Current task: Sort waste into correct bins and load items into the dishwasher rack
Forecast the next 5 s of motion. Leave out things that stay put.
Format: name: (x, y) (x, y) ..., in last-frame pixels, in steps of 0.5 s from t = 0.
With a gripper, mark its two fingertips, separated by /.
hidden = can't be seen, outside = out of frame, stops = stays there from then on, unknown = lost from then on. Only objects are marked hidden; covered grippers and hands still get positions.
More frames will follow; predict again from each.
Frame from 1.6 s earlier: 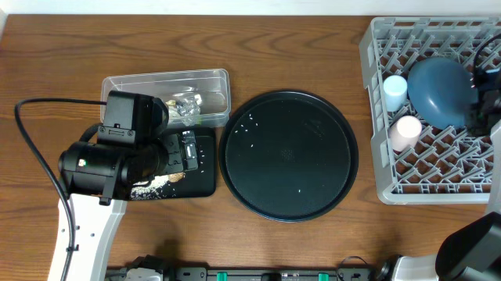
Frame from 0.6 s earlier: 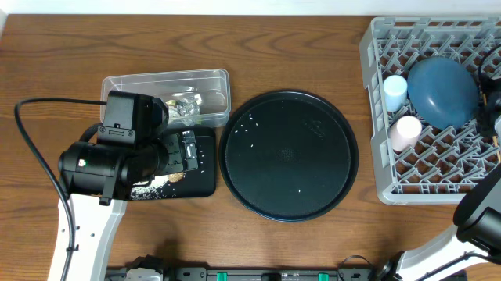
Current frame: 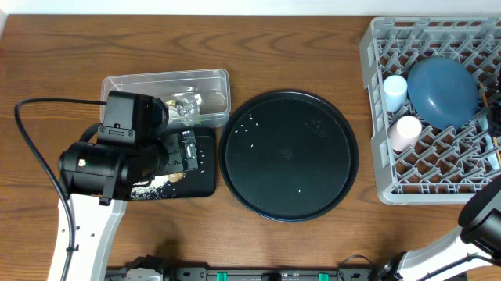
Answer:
robot's right gripper: outside outside (497, 65)/outside (486, 76)/outside (459, 86)/outside (418, 136)/(492, 118) (414, 236)/(497, 218) (392, 252)/(465, 229) (380, 185)/(446, 165) (384, 154)/(440, 145) (384, 148)/(430, 149)

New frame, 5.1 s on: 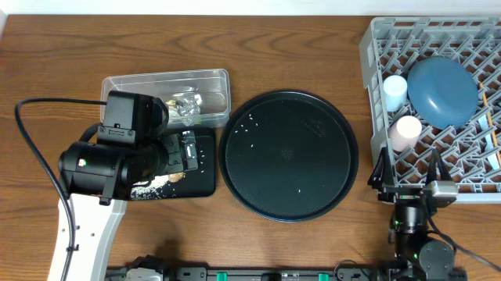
robot's left gripper: (154, 160)/(196, 151) (154, 160)/(196, 151) (154, 160)/(196, 151) (154, 160)/(196, 151) (148, 163)/(192, 155) (106, 210)/(155, 208) (117, 230)/(162, 230) (134, 168)/(176, 171) (129, 150)/(167, 148) (126, 160)/(161, 151) (136, 162)/(173, 157)
robot's right gripper: (383, 148)/(429, 150) (372, 157)/(414, 161) stops

